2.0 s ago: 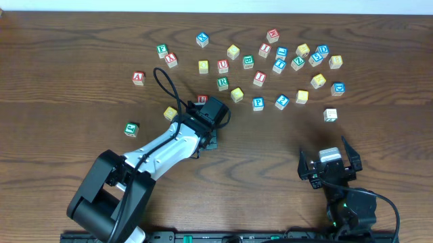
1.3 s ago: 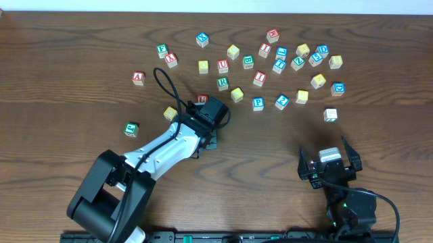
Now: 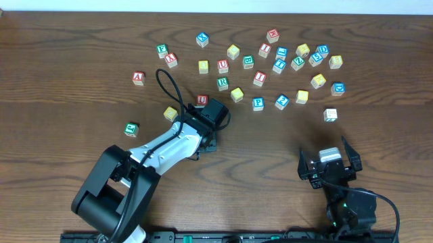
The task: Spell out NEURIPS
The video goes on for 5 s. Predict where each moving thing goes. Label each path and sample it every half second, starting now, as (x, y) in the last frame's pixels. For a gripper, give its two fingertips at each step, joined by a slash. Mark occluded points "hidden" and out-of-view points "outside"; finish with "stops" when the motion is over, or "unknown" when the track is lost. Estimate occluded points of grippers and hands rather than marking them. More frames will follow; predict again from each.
robot's left gripper: (193, 143)/(202, 143) (190, 142)/(200, 141) (190, 142)/(200, 141) (190, 142)/(200, 141) (189, 142)/(201, 141) (189, 142)/(201, 142) (188, 135)/(200, 135) (177, 127)/(193, 126) (173, 125)/(192, 126) (174, 125)/(193, 125) (176, 121)/(197, 122)

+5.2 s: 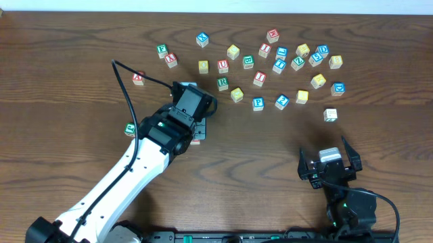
robot's left gripper: (177, 117)/(198, 119) (177, 99)/(198, 101) (185, 85)/(205, 87) (194, 98)/(213, 102) (196, 96)/(215, 99) (196, 98)/(214, 101) (196, 100)/(214, 103) (195, 97)/(213, 100) (195, 98)/(213, 100) (195, 100)/(213, 102) (194, 102)/(212, 104)

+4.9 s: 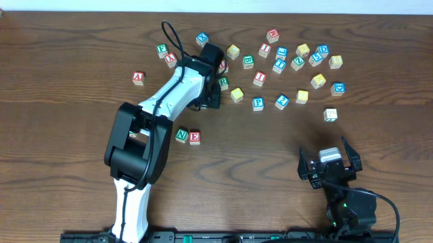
robot's left gripper: (194, 102)/(212, 103) (196, 102)/(211, 103) (198, 102)/(209, 103) (200, 102)/(208, 103) (199, 96)/(207, 97) (186, 93)/(195, 93) (205, 130)/(213, 131) (209, 139)/(217, 140) (204, 138)/(212, 138) stops

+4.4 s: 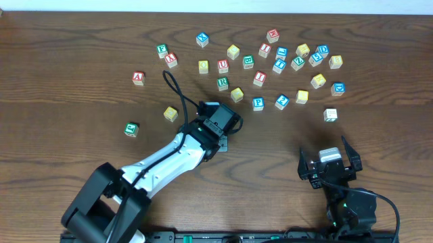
robot's left gripper: (206, 136)/(214, 137) (206, 139)/(214, 139) (205, 140)/(213, 140) (198, 138)/(205, 137) stops

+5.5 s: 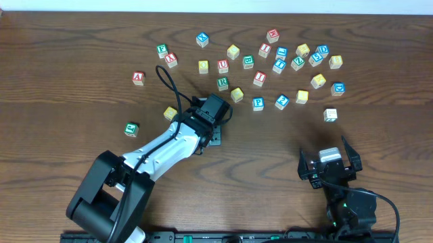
robot's left gripper: (199, 134)/(210, 134) (200, 122)/(212, 122) (202, 104)/(220, 105) (200, 79)/(222, 77) (207, 69)/(228, 66) (213, 75)/(233, 70) (215, 77)/(234, 72) (214, 82)/(232, 78) stops

